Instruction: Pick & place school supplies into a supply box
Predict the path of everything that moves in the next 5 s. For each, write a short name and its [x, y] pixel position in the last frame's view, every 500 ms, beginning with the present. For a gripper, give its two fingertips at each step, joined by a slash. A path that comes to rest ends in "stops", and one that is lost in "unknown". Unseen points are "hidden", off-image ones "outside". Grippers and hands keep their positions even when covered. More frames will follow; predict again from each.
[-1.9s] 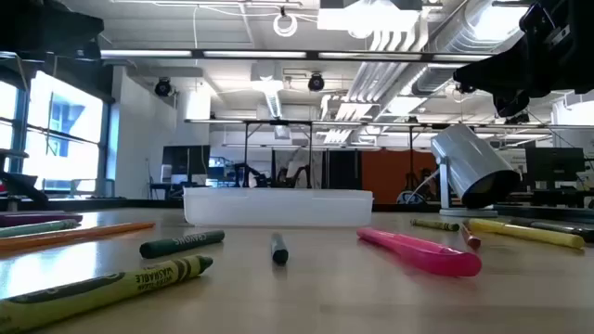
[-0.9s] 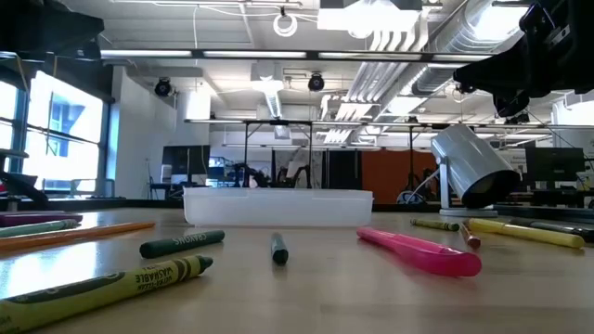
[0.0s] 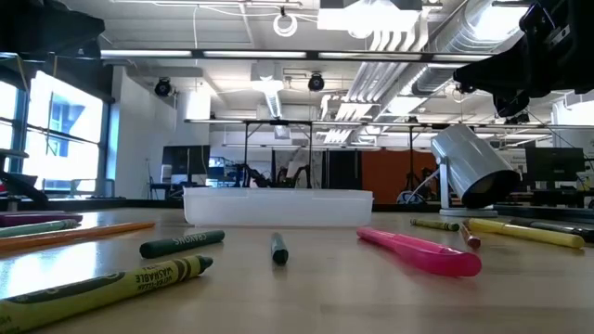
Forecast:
robot's left gripper: [101, 22]/[95, 21] [101, 22]/[96, 21] [101, 22]/[96, 21] [101, 22]/[96, 21] [101, 22]/[96, 21] [101, 22]/[96, 21] [100, 19]/[94, 18] [73, 1]/outside [71, 29]/[62, 26] [120, 61]/[116, 59] [128, 68]/[118, 59]
robot's right gripper: [456, 72]/[456, 72] [456, 72]/[456, 72] [456, 72]/[456, 72] [456, 72]/[456, 72] [456, 72]/[456, 72] [456, 72]/[456, 72] [456, 72]/[456, 72] [456, 72]/[456, 72] [456, 70]/[456, 70] [456, 47]/[456, 47] [453, 32]/[453, 33]

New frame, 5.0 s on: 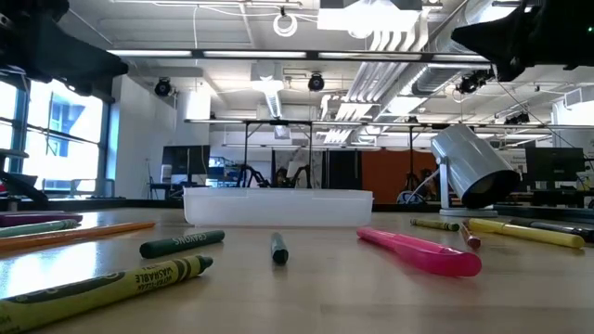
olive green crayon: [434, 225] [434, 225] [434, 225] [434, 225] [437, 225] [451, 224] [400, 183] [298, 152] hidden hidden hidden
yellow pen: [524, 233] [524, 233] [524, 233] [524, 233] [524, 233] [505, 231] stops
robot's left gripper: [128, 68]/[118, 59] [136, 78]/[133, 69] [136, 79]/[133, 69] [135, 80]/[133, 71] [136, 79]/[133, 72] [136, 79]/[133, 72] [136, 79]/[133, 72] [136, 79]/[133, 72] [135, 80]/[134, 73] [135, 79]/[135, 62] [142, 27]/[143, 12]
robot's right gripper: [453, 32]/[453, 33] [413, 40]/[414, 45] [410, 127]/[416, 131] [424, 210]/[434, 211] [421, 227]/[430, 227] [426, 229]/[428, 229] [364, 169]/[364, 169] [300, 158]/[301, 159] [306, 176]/[309, 177] [263, 124]/[267, 129] [261, 118]/[265, 124]

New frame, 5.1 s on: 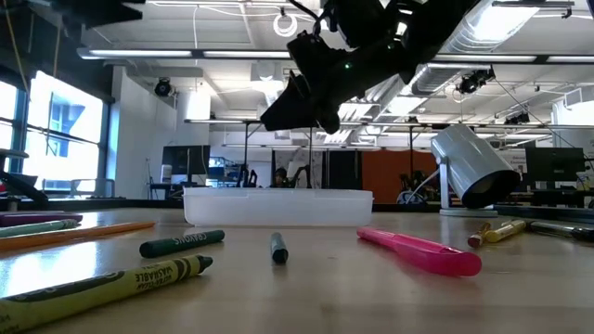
light green pencil: [33, 229] [33, 229] [33, 229] [33, 229] [32, 229] [24, 228] [34, 229] [37, 229] [37, 229] [32, 227] [52, 225]
robot's left gripper: [144, 12]/outside [165, 0]/outside [119, 139]/[114, 128] [71, 208]/[70, 205] [70, 210]/[76, 205] [74, 227]/[84, 223] [100, 193]/[109, 183] [74, 211]/[87, 207] [60, 223]/[73, 221] [66, 231]/[75, 231] [122, 224]/[124, 224]
robot's right gripper: [261, 118]/[265, 123] [261, 118]/[264, 123] [263, 121]/[266, 126] [265, 126]/[268, 130] [265, 124]/[266, 128] [261, 92]/[262, 93] [265, 93]/[267, 95] [267, 96]/[268, 98] [268, 98]/[269, 100] stops

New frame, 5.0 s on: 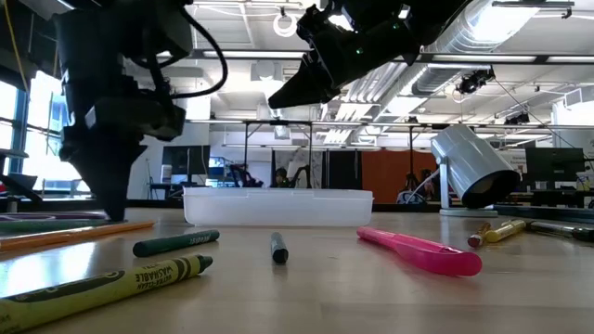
light green pencil: [52, 225] [63, 225] [63, 225] [63, 225] [64, 226] [65, 226] [66, 227] [67, 228] [58, 227] [56, 210] [60, 207]
orange pencil: [71, 235] [71, 235] [71, 235] [71, 235] [75, 236] [85, 238] [96, 240] [102, 241] stops
robot's left gripper: [122, 224]/[124, 224] [134, 212]/[135, 211] [81, 194]/[81, 191] [92, 227]/[93, 231] [120, 240]/[124, 246] [153, 247]/[159, 253] [131, 253]/[138, 259] [125, 256]/[134, 260] [131, 242]/[133, 243] [128, 189]/[128, 189] [131, 186]/[131, 186]
robot's right gripper: [269, 101]/[270, 103] [269, 101]/[270, 103] [270, 103]/[271, 105] [270, 103]/[271, 105] [269, 101]/[270, 104] [269, 102]/[270, 104] [268, 98]/[268, 99] [254, 58]/[255, 57] [259, 68]/[261, 67] [257, 67]/[260, 66] [255, 64]/[254, 65]

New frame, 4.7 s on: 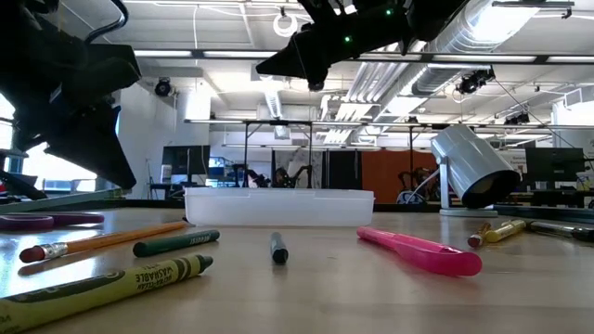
light green pencil: [59, 200] [61, 211] [62, 221] [63, 227] stops
robot's left gripper: [132, 186]/[132, 186] [131, 186]/[131, 186] [126, 164]/[128, 164] [119, 93]/[121, 90] [106, 106]/[110, 101] [130, 110]/[137, 107] [178, 107]/[182, 103] [179, 107]/[183, 103] [182, 105]/[187, 100] [186, 103]/[192, 97] [186, 103]/[192, 97]
robot's right gripper: [257, 68]/[260, 66] [263, 73]/[261, 79] [218, 92]/[213, 99] [213, 143]/[214, 139] [372, 147]/[357, 144] [544, 185]/[520, 180] [553, 205]/[541, 194] [524, 189]/[520, 181] [522, 215]/[533, 215] [514, 228]/[527, 227] [514, 238]/[524, 236]

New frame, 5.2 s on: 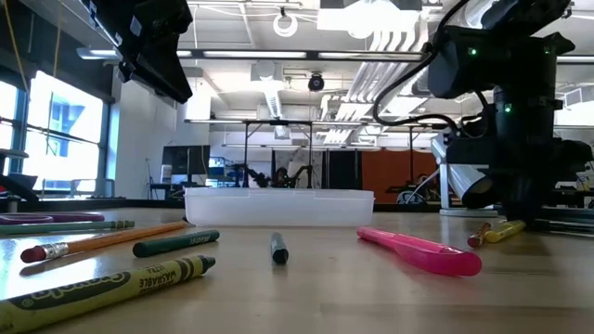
black pen: [565, 228] [426, 169] [349, 178] [303, 184] hidden hidden hidden hidden hidden hidden hidden
translucent white supply box: [279, 207] [279, 207] [285, 207] [298, 200] [308, 200] [307, 206] [307, 206] [308, 206] [315, 206] [325, 206] [341, 206]
dark purple crayon: [192, 217] [192, 217] [192, 217] [192, 217] [192, 217] [201, 217] [223, 218] [230, 218] [235, 218] [242, 218] [235, 217]
robot's left gripper: [186, 103]/[192, 97] [186, 103]/[192, 97] [186, 102]/[191, 97] [182, 123]/[189, 120] [177, 173]/[185, 175] [191, 191]/[201, 194] [184, 213]/[197, 216] [203, 205]/[216, 207] [231, 197]/[243, 197] [233, 208]/[246, 207] [234, 223]/[245, 223]
robot's right gripper: [512, 235]/[515, 234] [378, 152]/[379, 153] [273, 126]/[273, 126] [285, 180]/[288, 179] [314, 195]/[319, 191] [301, 146]/[306, 147] [300, 93]/[305, 97] stops

